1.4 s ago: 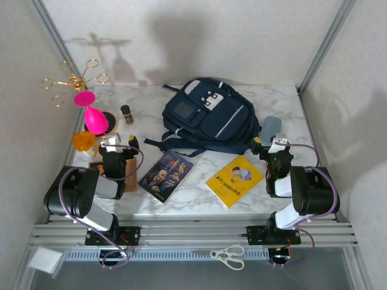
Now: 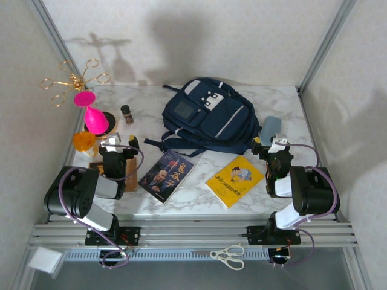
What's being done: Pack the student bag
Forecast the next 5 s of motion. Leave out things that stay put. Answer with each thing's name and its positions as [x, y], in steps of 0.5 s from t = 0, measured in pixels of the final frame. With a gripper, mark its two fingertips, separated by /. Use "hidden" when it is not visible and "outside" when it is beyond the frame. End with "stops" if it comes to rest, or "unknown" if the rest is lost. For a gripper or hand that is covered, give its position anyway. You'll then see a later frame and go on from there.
navy blue backpack: [209, 117] [209, 117] [209, 117] [209, 117] [209, 117] [192, 118] [185, 118] [186, 118] [192, 120] [202, 120] [203, 121]
dark blue book with portrait: [166, 176] [166, 176] [166, 176] [166, 176] [166, 176] [166, 176] [166, 176] [166, 176] [164, 178] [158, 179] [156, 179]
robot's left gripper: [110, 140]/[131, 136] [108, 137]/[130, 133] [99, 135]/[115, 123] [131, 140]/[144, 129] [150, 141]/[163, 131] [149, 134]/[163, 124] [161, 139]/[175, 128] [172, 150]/[186, 140] [169, 140]/[183, 130] [169, 114]/[183, 105] [160, 117]/[175, 107]
robot's right gripper: [258, 138]/[278, 140] [260, 136]/[281, 138] [266, 120]/[284, 129] [245, 135]/[258, 147] [231, 132]/[241, 142] [188, 138]/[199, 145] [215, 119]/[230, 128] [219, 125]/[226, 128] [225, 130]/[225, 130] [204, 141]/[208, 143] [211, 131]/[223, 137]

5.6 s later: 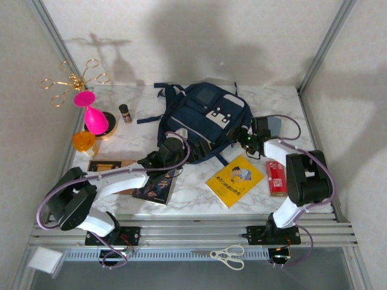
navy blue backpack: [203, 121] [202, 121] [207, 117] [212, 114] [206, 117] [203, 118] stops
robot's left gripper: [192, 151]/[208, 145] [193, 157]/[209, 151] [180, 145]/[196, 139] [165, 116]/[181, 110] [177, 143]/[192, 144] [201, 157]/[213, 161] [207, 147]/[212, 148] [207, 148]/[207, 148] [196, 151]/[197, 151] [203, 152]/[203, 152] [205, 154]/[205, 154]
robot's right gripper: [230, 135]/[243, 145] [226, 129]/[235, 136] [229, 131]/[230, 132] [221, 130]/[222, 131] [217, 133]/[217, 135] [215, 134]/[215, 136] [215, 133]/[215, 135] [215, 133]/[216, 135] [223, 128]/[224, 129] [230, 120]/[236, 132] [213, 137]/[220, 150]

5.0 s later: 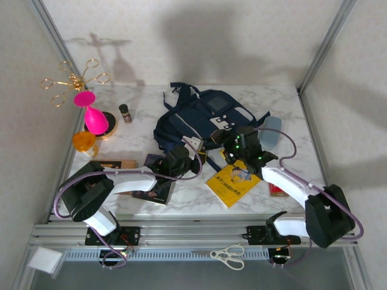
navy blue backpack: [204, 119] [203, 118] [213, 116] [213, 118] [212, 119] [211, 117] [209, 115] [202, 121] stops
robot's left gripper: [205, 154]/[205, 154] [203, 153]/[203, 153] [198, 151]/[198, 151] [203, 153]/[204, 154] [204, 155]/[204, 155] [198, 154]/[199, 154] [197, 150]/[198, 150] [199, 158]/[199, 158] [202, 160]/[202, 160] [202, 160]/[202, 160] [191, 150]/[192, 150]
robot's right gripper: [213, 137]/[220, 151] [209, 140]/[210, 142] [226, 128]/[228, 130] [218, 133]/[229, 145] [208, 136]/[214, 150] [207, 143]/[207, 144] [215, 132]/[216, 132] [229, 120]/[237, 124] [213, 147]/[224, 158] [211, 149]/[213, 157] [226, 142]/[226, 142]

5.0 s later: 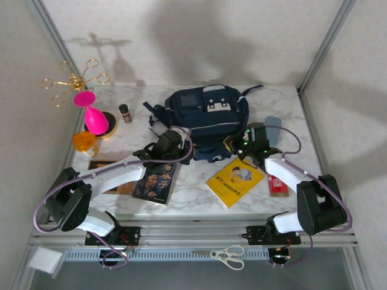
navy blue backpack: [204, 121] [203, 120] [203, 119] [202, 118] [200, 117] [199, 118] [198, 118] [195, 120] stops
robot's left gripper: [191, 150]/[192, 150] [193, 152]/[193, 152] [195, 152]/[195, 152] [193, 151]/[193, 151] [188, 150]/[188, 150] [174, 142]/[174, 142] [164, 139]/[164, 139] [157, 136]/[164, 134] [181, 151]/[190, 151] [210, 170]/[220, 173] [215, 177]/[225, 180]
robot's right gripper: [225, 142]/[225, 143] [232, 128]/[241, 139] [207, 142]/[213, 157] [202, 145]/[204, 151] [200, 145]/[200, 145] [218, 139]/[219, 140] [214, 140]/[214, 140] [202, 141]/[210, 146] [229, 149]/[244, 160] [239, 180]/[255, 194] [238, 171]/[251, 185]

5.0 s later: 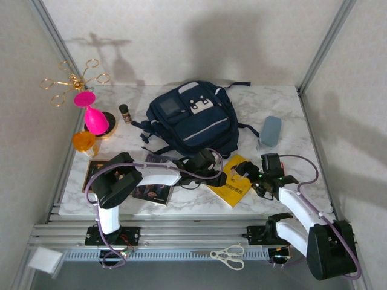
yellow picture book: [234, 181] [234, 179] [235, 179] [235, 179] [236, 179] [236, 179] [235, 178] [235, 177] [235, 176] [230, 166] [222, 149]
robot's left gripper: [215, 177]/[225, 180] [214, 177]/[226, 179] [213, 173]/[224, 174] [216, 177]/[226, 177] [217, 178]/[227, 179] [216, 177]/[226, 178] [216, 177]/[226, 178] [216, 177]/[226, 178] [216, 177]/[226, 178] [204, 151]/[215, 150] [197, 143]/[205, 140]
robot's right gripper: [238, 171]/[251, 185] [244, 168]/[259, 182] [240, 180]/[253, 193] [240, 181]/[251, 192] [239, 181]/[248, 190] [239, 182]/[246, 188] [241, 178]/[246, 183] [243, 180]/[247, 183] [246, 180]/[246, 180] [246, 159]/[247, 160] [235, 139]/[235, 139]

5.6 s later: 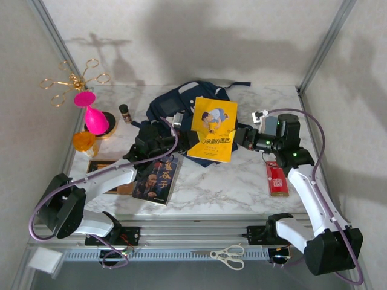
yellow picture book: [213, 129] [216, 125] [221, 123] [238, 124] [259, 128] [262, 130] [261, 132] [260, 133] [255, 136] [249, 140] [245, 143]
robot's left gripper: [204, 137]/[205, 137] [209, 133]/[209, 132] [213, 133]/[213, 132] [204, 125]/[213, 127] [207, 146]/[214, 151] [215, 141]/[219, 144] [215, 142]/[218, 144] [217, 141]/[217, 141] [218, 134]/[218, 134] [217, 138]/[217, 138] [217, 141]/[217, 142]
robot's right gripper: [229, 135]/[231, 136] [229, 135]/[234, 142] [231, 134]/[232, 136] [248, 130]/[249, 131] [266, 134]/[267, 136] [267, 137]/[268, 139] [266, 139]/[267, 140] [265, 140]/[266, 142] [262, 140]/[263, 142] [254, 147]/[254, 149] [251, 149]/[252, 151]

